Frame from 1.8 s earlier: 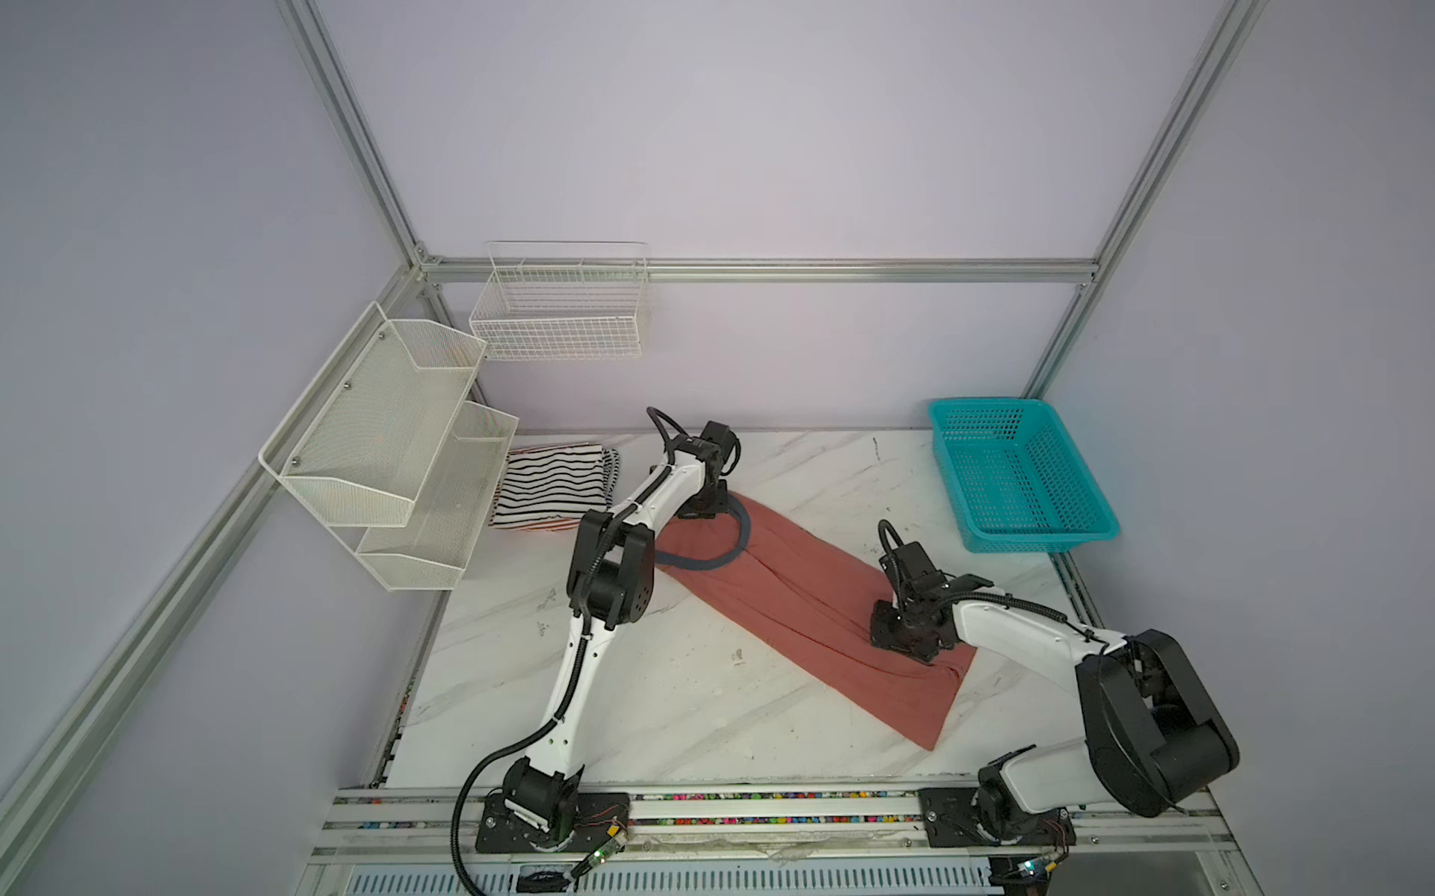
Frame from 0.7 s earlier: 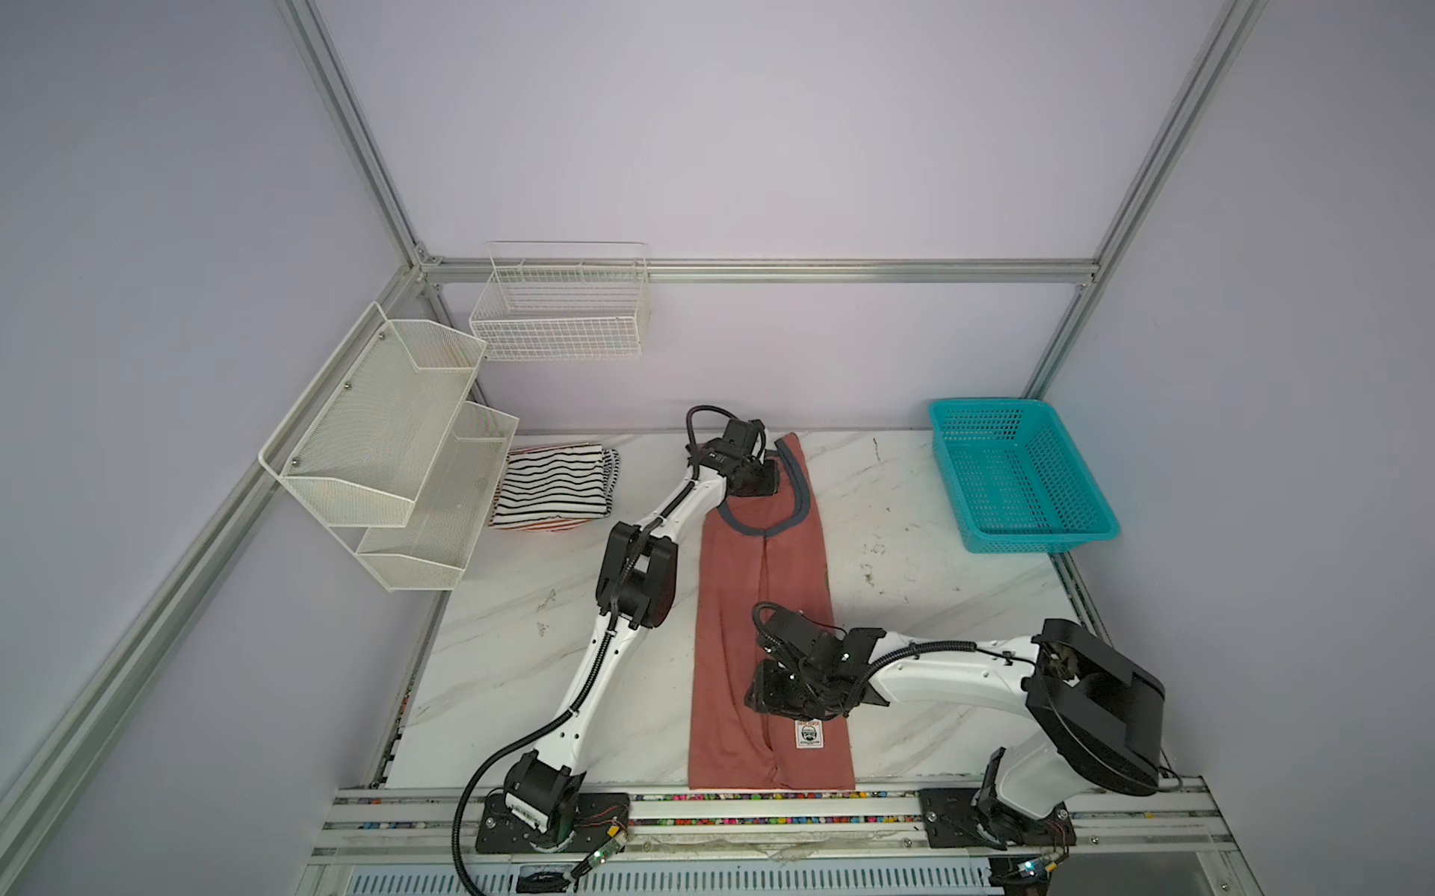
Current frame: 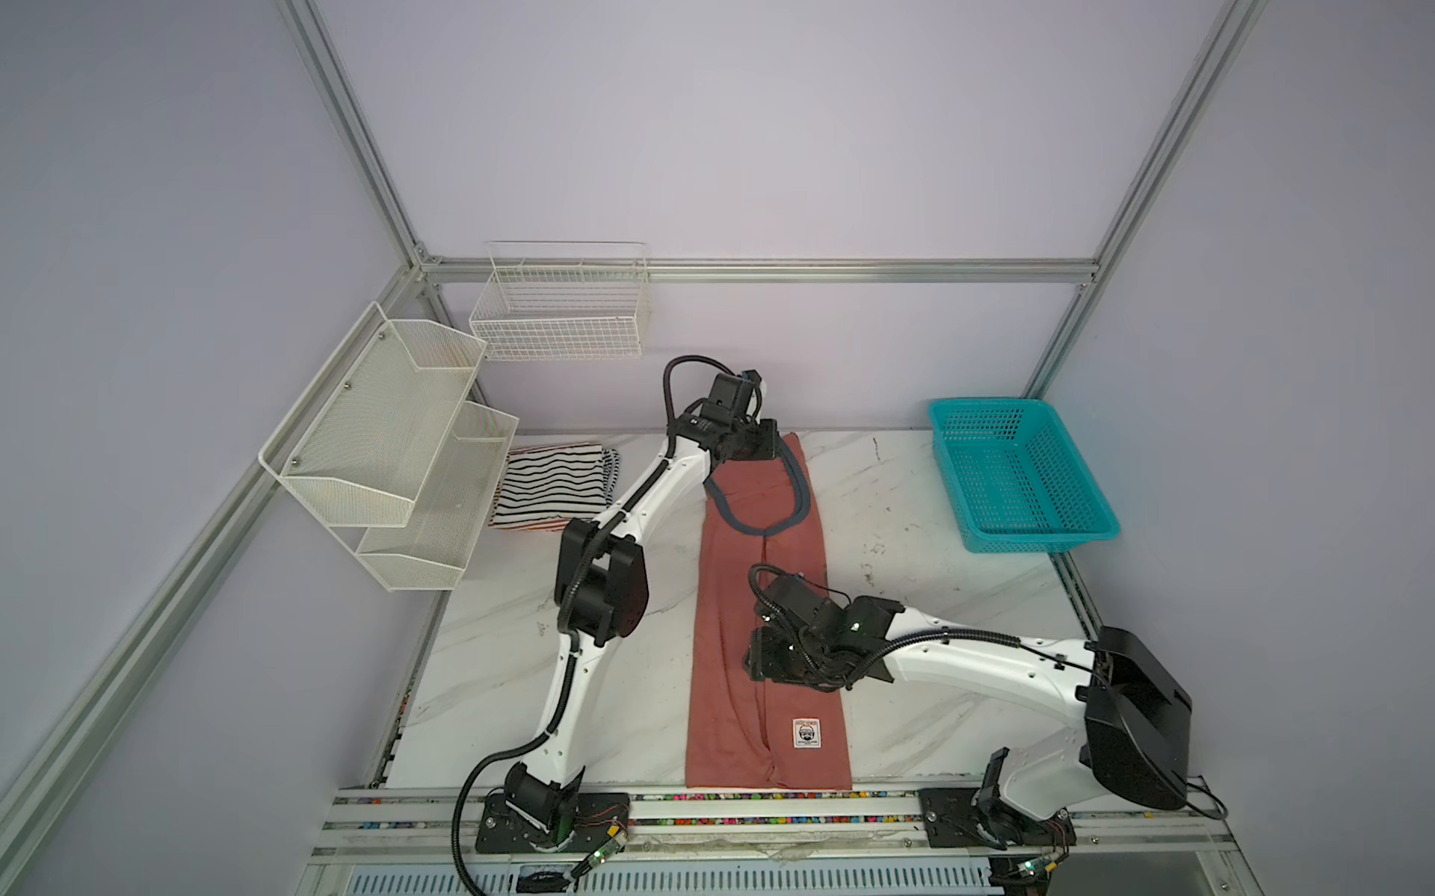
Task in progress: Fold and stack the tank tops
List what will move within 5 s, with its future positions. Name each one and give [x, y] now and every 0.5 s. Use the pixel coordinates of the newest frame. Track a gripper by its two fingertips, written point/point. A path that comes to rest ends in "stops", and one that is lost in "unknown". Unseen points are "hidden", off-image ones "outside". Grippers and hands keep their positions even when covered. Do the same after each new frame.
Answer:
red tank top: [765, 627] [765, 627] [765, 627] [765, 627] [765, 627] [765, 627] [762, 602] [760, 576] [760, 561] [760, 549] [760, 544]
robot's left gripper: [769, 441]/[781, 441] [694, 546]/[716, 545] [667, 708]/[701, 707] [674, 759]/[709, 758] [678, 779]/[710, 776] [698, 785]/[702, 784] [693, 767]/[694, 767] [692, 684]/[693, 684] [700, 611]/[700, 611] [706, 564]/[707, 564] [708, 552]/[709, 552]
robot's right gripper: [745, 663]/[776, 667] [817, 691]/[850, 696] [824, 752]/[857, 757] [815, 770]/[847, 774] [828, 785]/[861, 788] [837, 786]/[845, 787] [827, 754]/[829, 754] [823, 681]/[825, 682] [829, 611]/[831, 611] [819, 556]/[820, 556] [814, 545]/[815, 546]

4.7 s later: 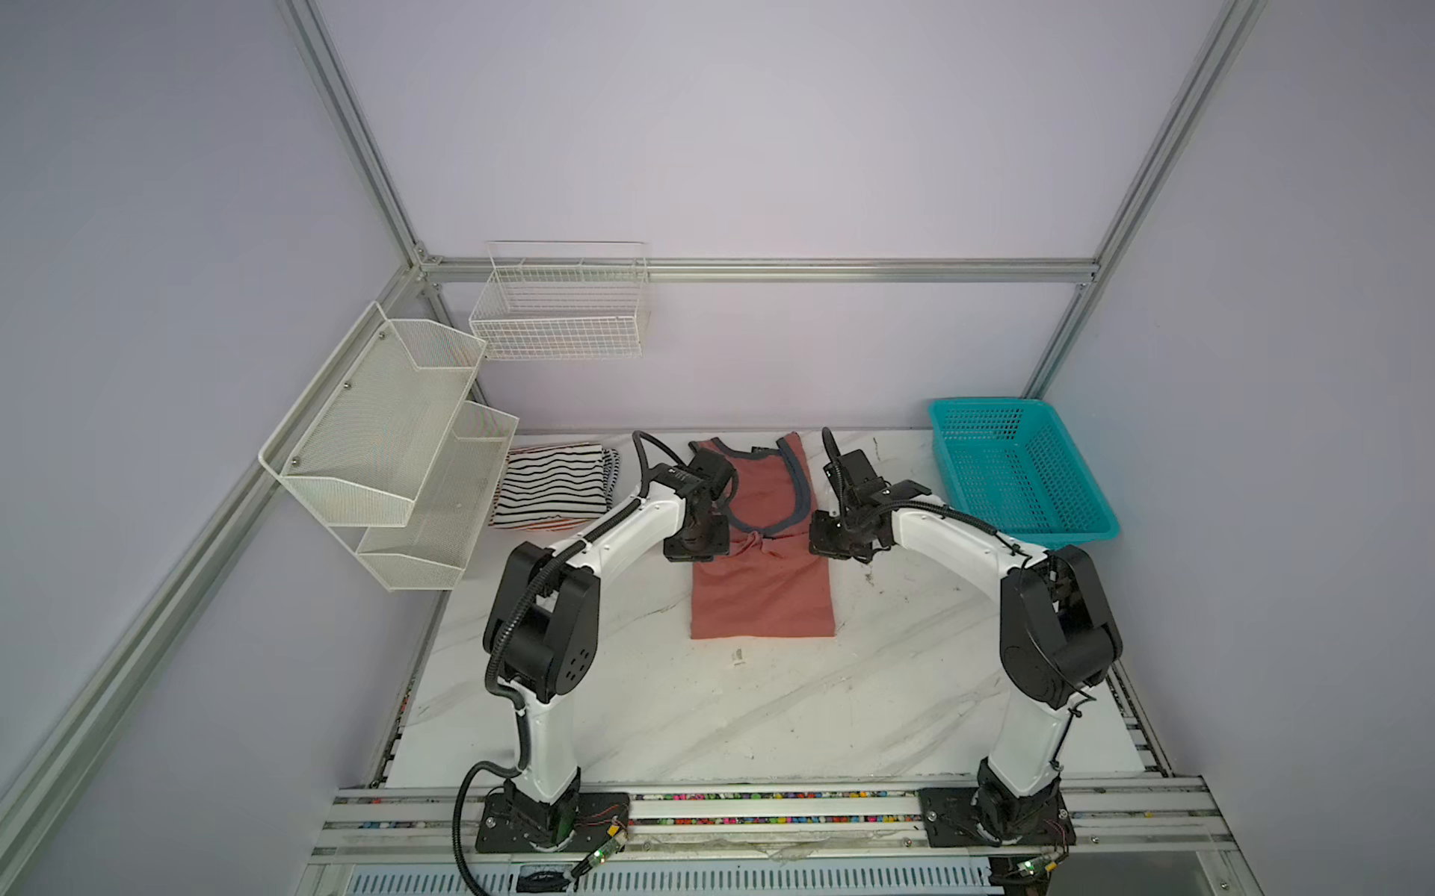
red tank top: [760, 544] [760, 543] [760, 542] [760, 542] [760, 542] [760, 542] [760, 544] [759, 554] [760, 569] [771, 591] [778, 562]
robot's left gripper: [706, 556]/[707, 556] [703, 551]/[713, 550] [712, 526]/[725, 524] [699, 495]/[715, 490] [668, 561]/[696, 556] [685, 624]/[712, 619] [687, 631]/[711, 625] [701, 631]/[703, 631] [698, 669]/[698, 669] [692, 676]/[692, 676] [718, 574]/[719, 574]
robot's right gripper: [815, 547]/[816, 547] [804, 544]/[822, 547] [803, 524]/[824, 530] [819, 509]/[841, 519] [829, 571]/[858, 580] [815, 614]/[845, 623] [814, 623]/[836, 631] [823, 634]/[824, 634] [820, 669]/[821, 669] [820, 679]/[820, 679] [837, 607]/[837, 607]

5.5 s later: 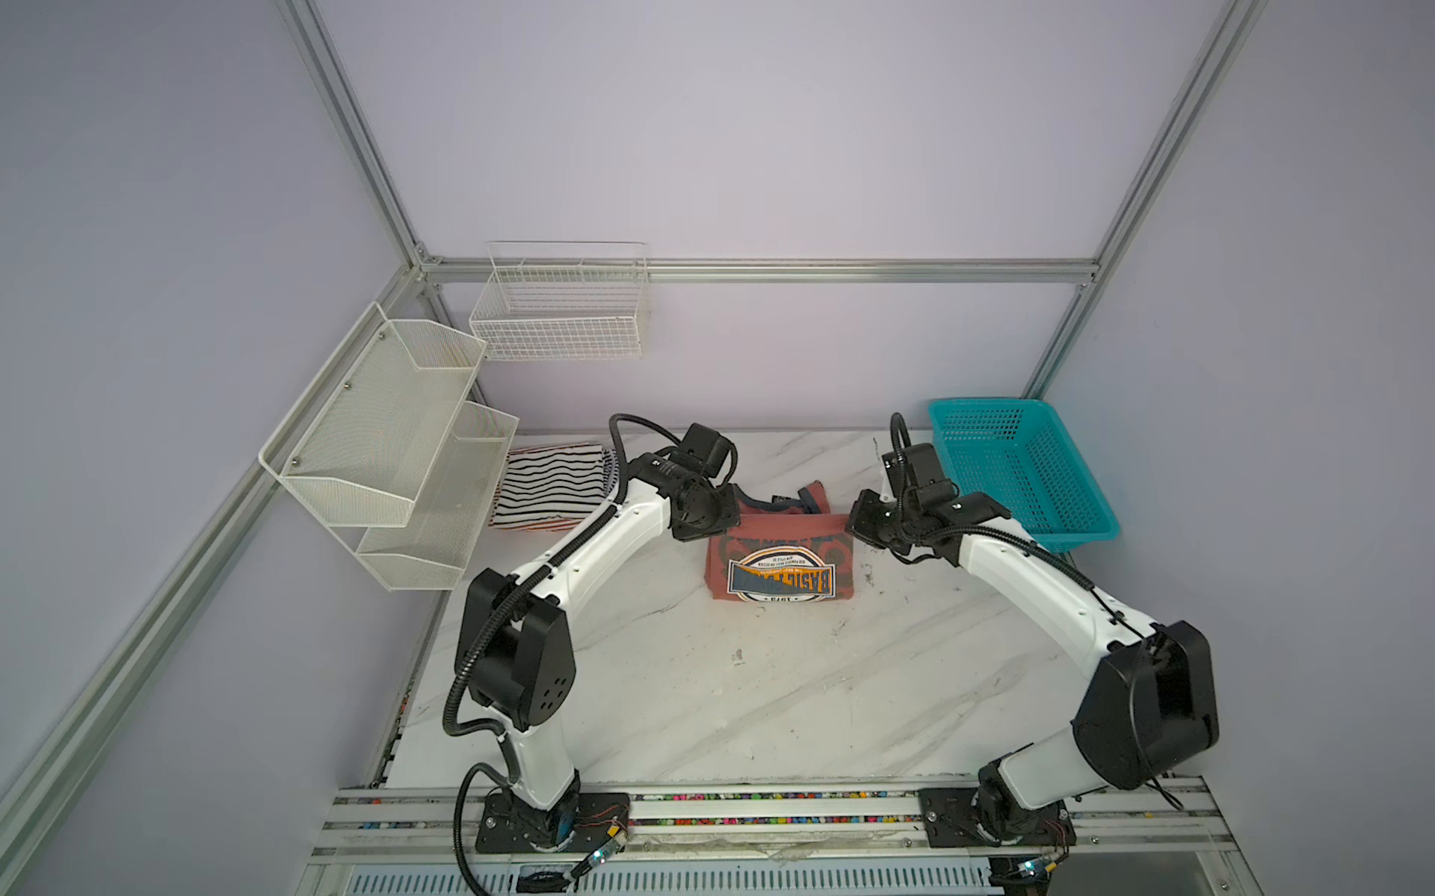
red tank top: [780, 549] [777, 535] [773, 528] [771, 526] [771, 526] [771, 526] [774, 525] [775, 525] [754, 525] [702, 516] [651, 499]
robot's left gripper: [722, 523]/[723, 523] [725, 486]/[725, 486] [711, 474]/[735, 463] [697, 478]/[727, 467] [697, 520]/[728, 510] [708, 526]/[737, 515] [735, 524]/[760, 514] [751, 525]/[752, 525] [725, 518]/[726, 518] [676, 511]/[677, 511] [633, 462]/[634, 462]
robot's right gripper: [850, 523]/[850, 524] [836, 488]/[837, 488] [822, 479]/[839, 492] [827, 498]/[851, 511] [823, 538]/[843, 550] [814, 537]/[830, 548] [807, 535]/[820, 545] [797, 531]/[810, 541] [819, 535]/[841, 550] stops

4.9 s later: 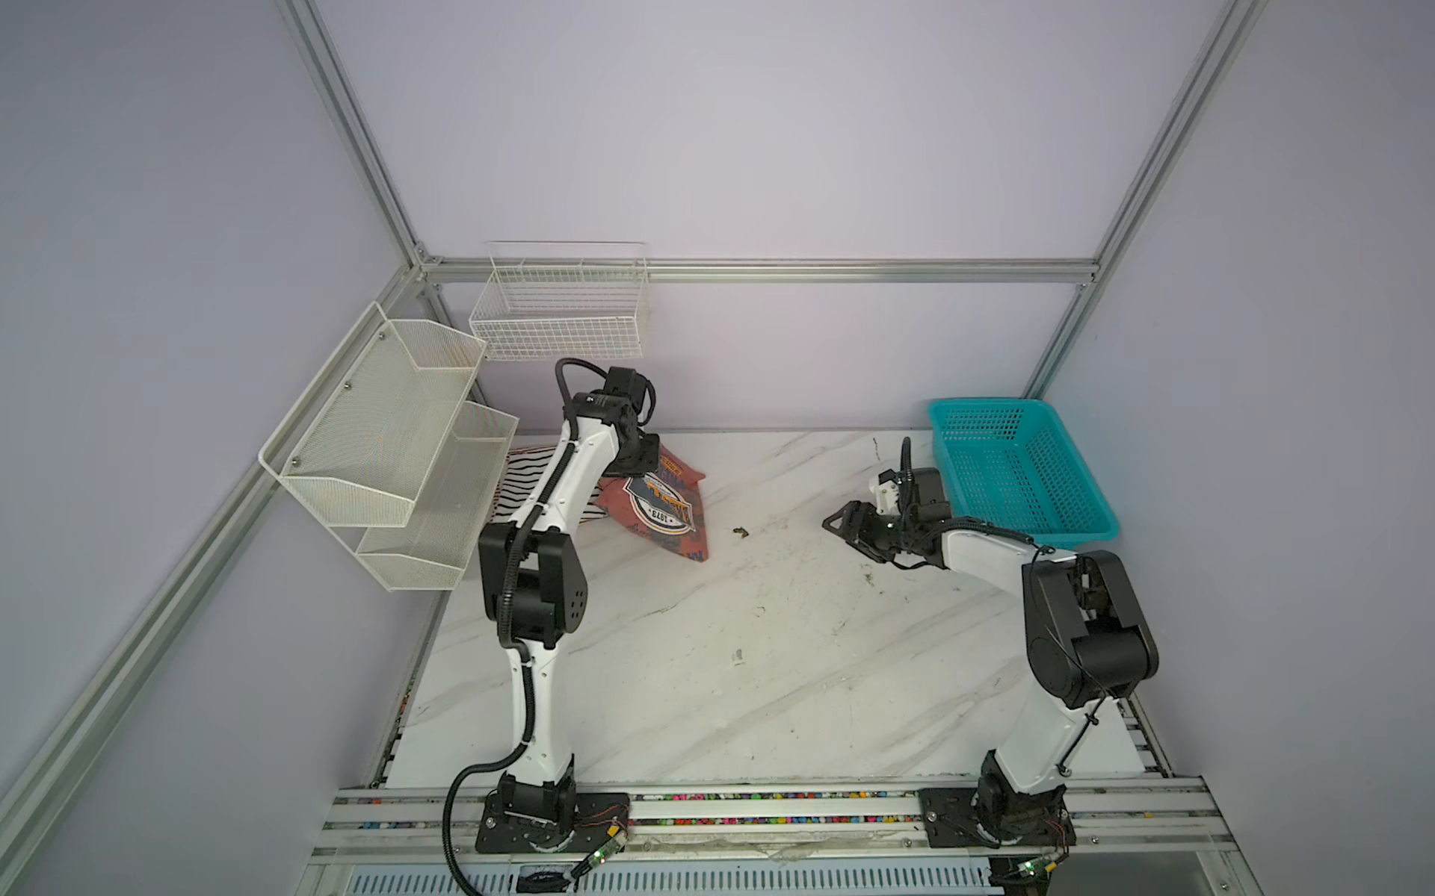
red tank top: [657, 500] [628, 495] [605, 488] [585, 480] [569, 475] [568, 485] [569, 491] stops
robot's left gripper: [639, 469]/[640, 469] [614, 459]/[616, 459] [591, 451]/[594, 451] [567, 441]/[568, 441] [536, 444]/[538, 444] [530, 457]/[533, 456] [516, 452]/[568, 443] [499, 427]/[553, 409] [530, 481]/[579, 464] [530, 507]/[577, 489] [539, 437]/[594, 419]
robot's right gripper: [823, 524]/[844, 539] [820, 525]/[841, 540] [819, 525]/[839, 539] [818, 529]/[838, 543] [810, 534]/[831, 548] [799, 536]/[820, 549] [790, 535]/[813, 547] [788, 538]/[810, 551] [783, 544]/[806, 557] [782, 545]/[805, 557] [815, 475]/[847, 490]

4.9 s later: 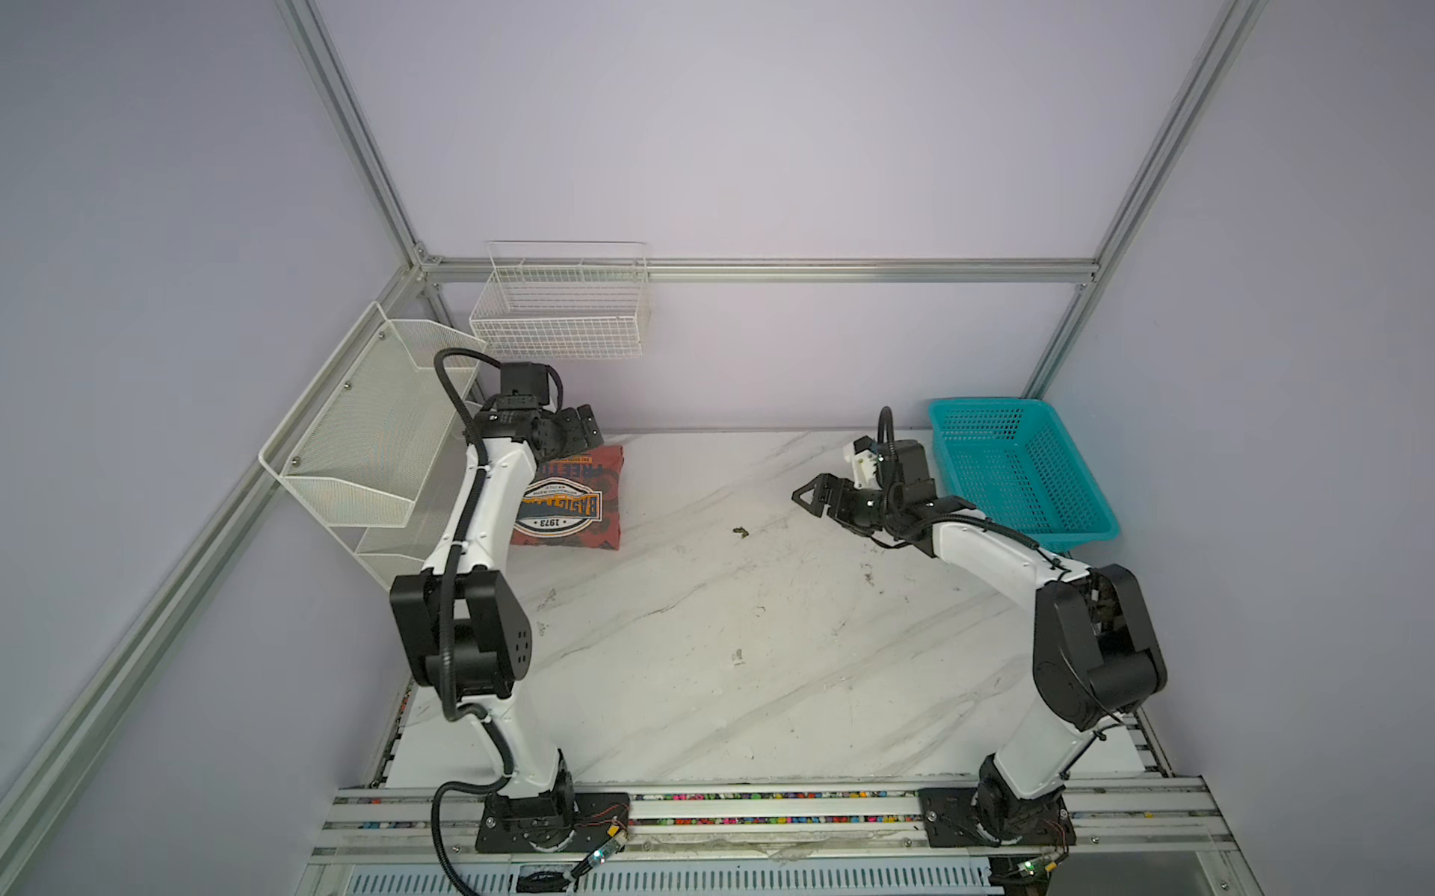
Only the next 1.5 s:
robot's left gripper: [540, 448]/[592, 429] [550, 507]/[608, 501] [542, 551]/[599, 545] [548, 556]/[602, 552]
robot's right gripper: [795, 495]/[827, 511] [881, 487]/[929, 494] [923, 532]/[977, 538] [912, 517]/[961, 520]

